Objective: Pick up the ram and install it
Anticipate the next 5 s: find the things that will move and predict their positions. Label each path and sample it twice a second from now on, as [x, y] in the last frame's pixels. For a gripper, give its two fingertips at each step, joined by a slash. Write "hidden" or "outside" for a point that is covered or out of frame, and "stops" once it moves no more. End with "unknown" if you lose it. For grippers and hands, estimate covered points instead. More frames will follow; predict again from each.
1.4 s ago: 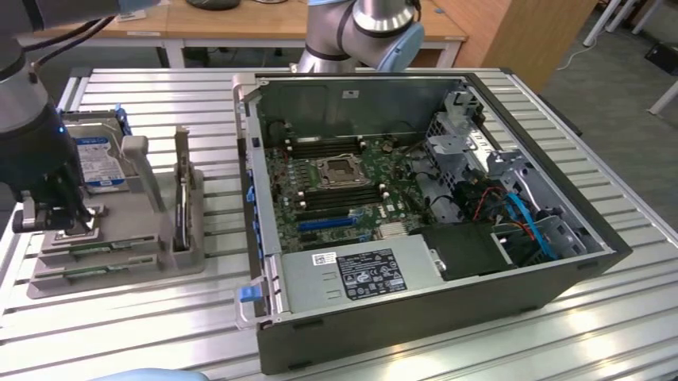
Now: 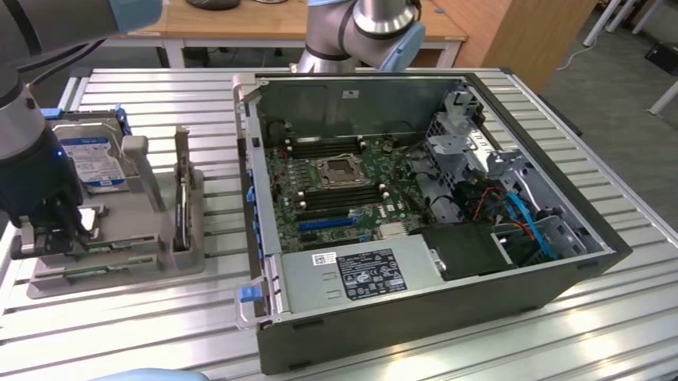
gripper: [81, 242]/[79, 252] [82, 245]/[80, 254] [82, 245]/[80, 255] [85, 248]/[83, 258] [88, 252]/[87, 262] [91, 256]/[90, 265] [92, 256]/[90, 266] [93, 258]/[91, 267] [95, 260]/[93, 269] [96, 262]/[95, 271] [99, 264]/[97, 273]

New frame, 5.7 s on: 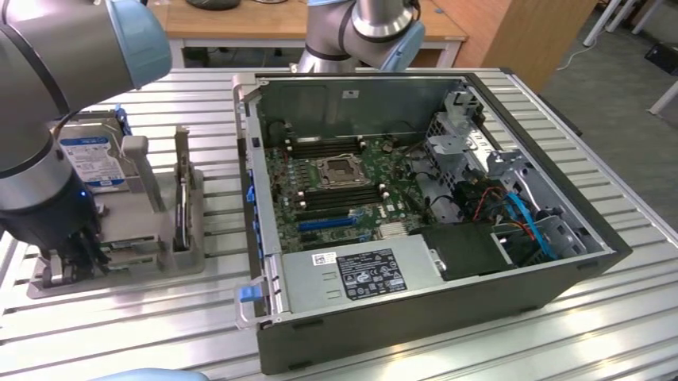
green RAM stick: [96, 271] [96, 271] [96, 271] [96, 271] [96, 270] [96, 269] [94, 267] [91, 262] [87, 256] [83, 249] [78, 241]
gripper: [100, 266]/[99, 275] [101, 267]/[99, 276] [101, 266]/[99, 276] [101, 269]/[100, 272] [101, 268]/[101, 271] [101, 268]/[101, 271] [100, 267]/[99, 269] [97, 262]/[96, 265] [92, 256]/[92, 259] [89, 250]/[88, 253] [84, 242]/[84, 245]

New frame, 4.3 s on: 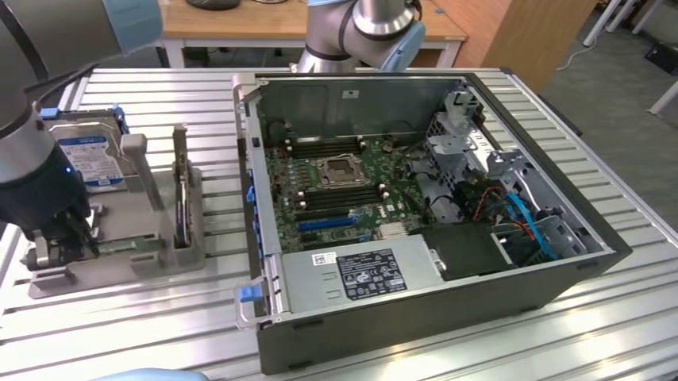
green RAM stick: [85, 252] [80, 244] [75, 237] [69, 229] [63, 221] [57, 208] [52, 201] [49, 197] [47, 194] [43, 188] [42, 186]
gripper: [90, 252]/[90, 255] [86, 246]/[86, 249] [81, 237]/[80, 240] [75, 229]/[75, 232] [71, 222]/[71, 225] [66, 215]/[66, 218] [56, 201]/[55, 204] [56, 200]/[55, 203] [51, 194]/[51, 197] [46, 187]/[46, 190] [44, 184]/[44, 187]

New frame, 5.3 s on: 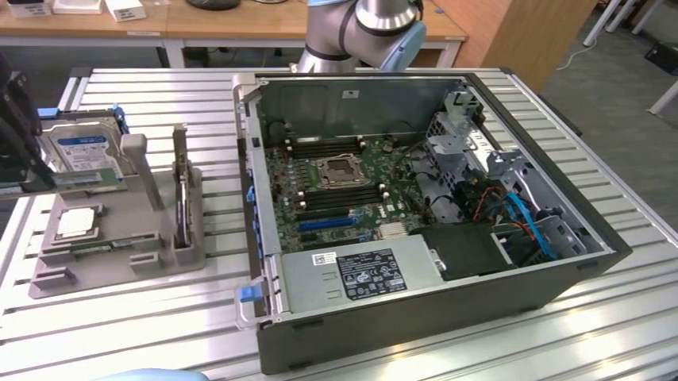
green RAM stick: [41, 185] [41, 185] [42, 185] [45, 184] [51, 181] [60, 177] [69, 174] [80, 170] [91, 166] [100, 162] [110, 158]
gripper: [44, 184]/[43, 186] [44, 183]/[43, 185] [44, 182]/[43, 185] [48, 181]/[47, 184] [55, 179]/[54, 181] [65, 175]/[64, 178] [74, 171]/[73, 174] [86, 168]/[85, 170] [98, 166]/[98, 168] [111, 164]/[110, 167] [120, 158]/[120, 161]

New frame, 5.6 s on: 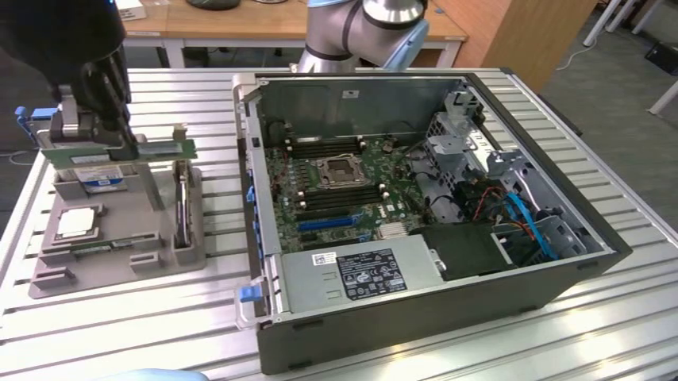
green RAM stick: [121, 153] [127, 152] [137, 149] [155, 145] [174, 142] [192, 140] [209, 137] [227, 134] [247, 131] [263, 129] [280, 126]
gripper: [128, 153]/[128, 155] [134, 151]/[134, 153] [144, 148]/[144, 151] [162, 144]/[162, 146] [180, 141]/[180, 143] [198, 138]/[198, 141] [215, 136]/[215, 138] [233, 133]/[233, 136] [250, 131]/[250, 133] [267, 128]/[267, 130] [283, 125]/[283, 127]

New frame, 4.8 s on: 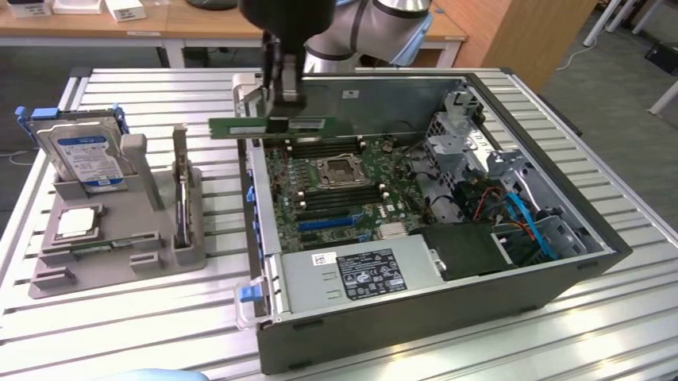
green RAM stick: [273, 127] [289, 125] [304, 123] [315, 122] [324, 122] [330, 121] [336, 121] [343, 121] [347, 121] stops
gripper: [277, 126]/[277, 128] [292, 123]/[293, 126] [307, 122]/[307, 124] [319, 120]/[319, 123] [330, 120]/[330, 122] [339, 119]/[340, 121] [343, 119]/[343, 121] [346, 119]/[346, 121] [350, 119]/[350, 121] stops

